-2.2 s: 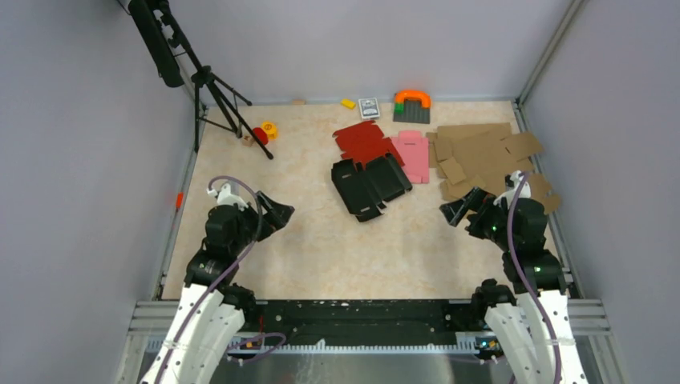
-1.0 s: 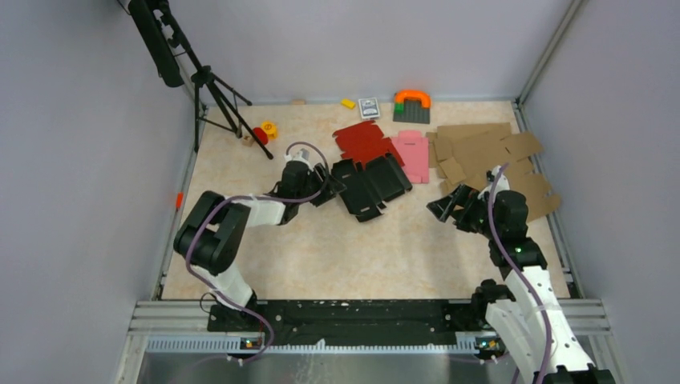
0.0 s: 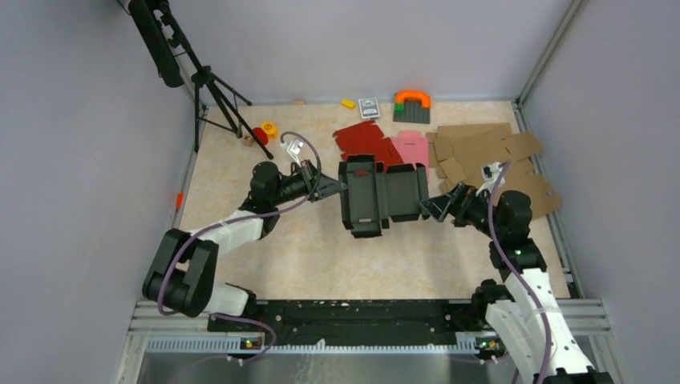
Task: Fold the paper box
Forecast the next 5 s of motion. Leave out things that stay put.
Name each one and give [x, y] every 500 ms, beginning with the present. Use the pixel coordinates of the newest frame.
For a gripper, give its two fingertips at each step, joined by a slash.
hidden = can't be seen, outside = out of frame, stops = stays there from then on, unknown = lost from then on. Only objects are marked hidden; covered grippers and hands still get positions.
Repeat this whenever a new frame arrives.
black paper box: [381, 194] [381, 208] [381, 221] [379, 230] [377, 235] [376, 239] stops
robot's left gripper: [346, 185]/[346, 185] [348, 189]/[348, 189] [353, 206]/[353, 206] [354, 227]/[355, 226] [349, 227]/[358, 227] [340, 223]/[347, 221] [337, 229]/[344, 227] [344, 234]/[349, 232] stops
robot's right gripper: [422, 200]/[440, 203] [416, 200]/[425, 199] [407, 216]/[410, 216] [399, 226]/[404, 226] [406, 229]/[411, 229] [404, 228]/[415, 228] [395, 209]/[409, 208] [383, 207]/[388, 207] [378, 206]/[378, 206] [375, 217]/[375, 216] [378, 227]/[378, 227]

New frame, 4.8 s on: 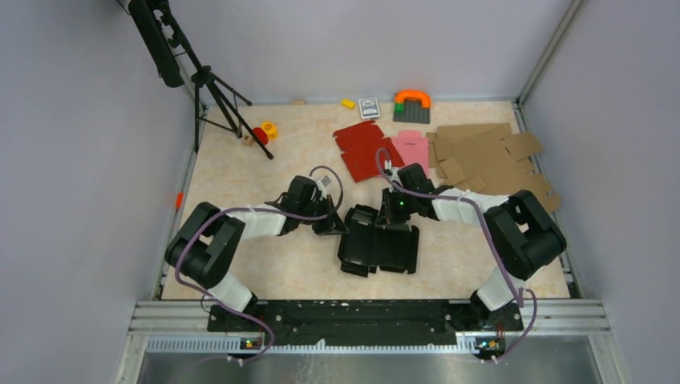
robot's right gripper: [376, 224]/[376, 224] [380, 227]/[381, 227] [380, 226]/[380, 226] [377, 240]/[378, 240] [379, 240]/[379, 240] [369, 218]/[374, 217] [360, 212]/[361, 212] [359, 209]/[359, 209] [356, 209]/[356, 209] [353, 216]/[354, 216] [355, 223]/[355, 223]

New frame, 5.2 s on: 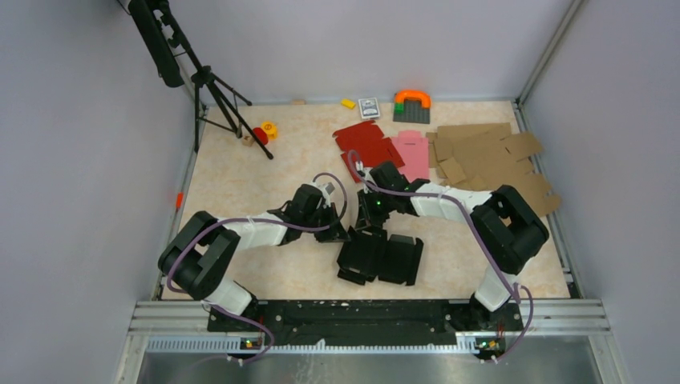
black paper box: [379, 256] [379, 254] [378, 253] [376, 250] [375, 246] [373, 244] [370, 243] [369, 242] [373, 241] [379, 240] [381, 229]
robot's left gripper: [350, 238]/[350, 238] [350, 237]/[350, 237] [349, 238]/[349, 238] [349, 238]/[349, 238] [347, 238]/[347, 238] [342, 233]/[342, 233] [344, 233]/[344, 233] [349, 234]/[349, 234] [354, 236]/[355, 236] [360, 239]/[366, 238] [361, 234]/[364, 234]
robot's right gripper: [356, 228]/[356, 228] [351, 228]/[351, 228] [349, 229]/[349, 229] [347, 230]/[348, 230] [375, 218]/[379, 218] [398, 241]/[424, 245] [386, 242]/[397, 245] [379, 238]/[389, 240] [383, 236]/[389, 236] [386, 234]/[391, 233] [391, 230]/[394, 229]

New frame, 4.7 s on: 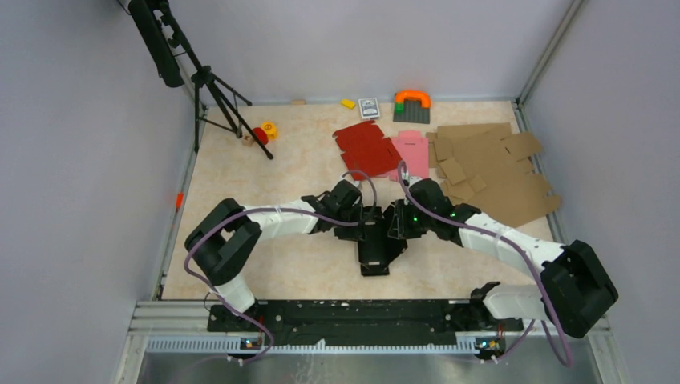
black paper box: [380, 240] [381, 219] [380, 207] [380, 202] [380, 203] [377, 201] [370, 198] [365, 199] [363, 205] [361, 211] [364, 211]
robot's left gripper: [361, 239]/[366, 239] [358, 219]/[370, 218] [346, 203]/[358, 203] [340, 198]/[351, 198] [350, 193]/[355, 194] [352, 194]/[352, 194] [344, 188]/[344, 188] [342, 189]/[342, 189] [341, 204]/[341, 204] stops
robot's right gripper: [389, 233]/[392, 233] [392, 214]/[395, 214] [400, 208]/[400, 208] [400, 205]/[401, 205] [399, 205]/[399, 205] [395, 206]/[396, 205] [385, 196]/[385, 196] [381, 193]/[381, 193] [378, 209]/[379, 209] [378, 215]/[379, 215] [376, 216]/[376, 215]

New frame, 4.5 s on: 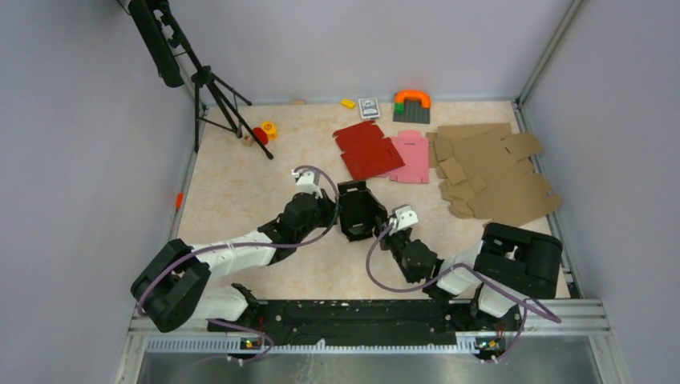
black paper box: [361, 211] [364, 211] [368, 210] [369, 210] [372, 213] [374, 218] [383, 215] [385, 215] [384, 216] [384, 219] [380, 220]
robot's right gripper: [378, 215]/[378, 215] [376, 216]/[376, 215] [381, 222]/[384, 221] [376, 221]/[386, 218] [370, 236]/[390, 229] [374, 230]/[400, 221] [380, 199]/[403, 189] [388, 214]/[407, 197] [391, 207]/[409, 192] [391, 208]/[394, 206] [388, 207]/[388, 207]

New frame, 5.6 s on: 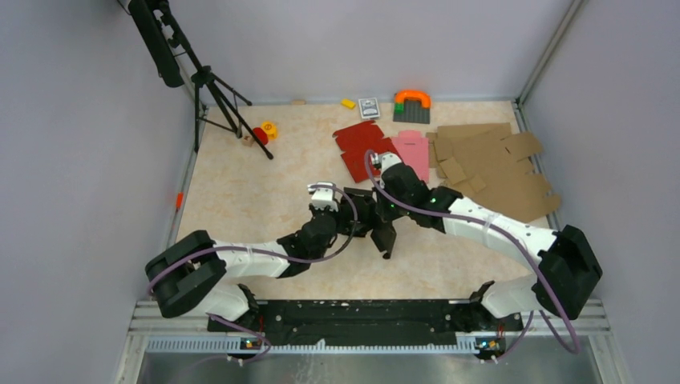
black paper box: [368, 217] [364, 217] [360, 216] [356, 216] [354, 217] [352, 219] [351, 220] [349, 220] stops
robot's left gripper: [344, 206]/[344, 206] [341, 208]/[341, 208] [328, 215]/[345, 214] [302, 206]/[326, 202] [318, 190]/[340, 184] [319, 199]/[340, 191] [328, 203]/[337, 199] [323, 207]/[338, 201] [307, 204]/[326, 193] [319, 203]/[332, 190] [324, 203]/[328, 198]
robot's right gripper: [377, 209]/[378, 209] [376, 208]/[376, 208] [371, 207]/[372, 207] [369, 208]/[370, 208] [368, 207]/[368, 207] [364, 209]/[365, 208] [364, 208]/[364, 208] [360, 206]/[360, 206] stops

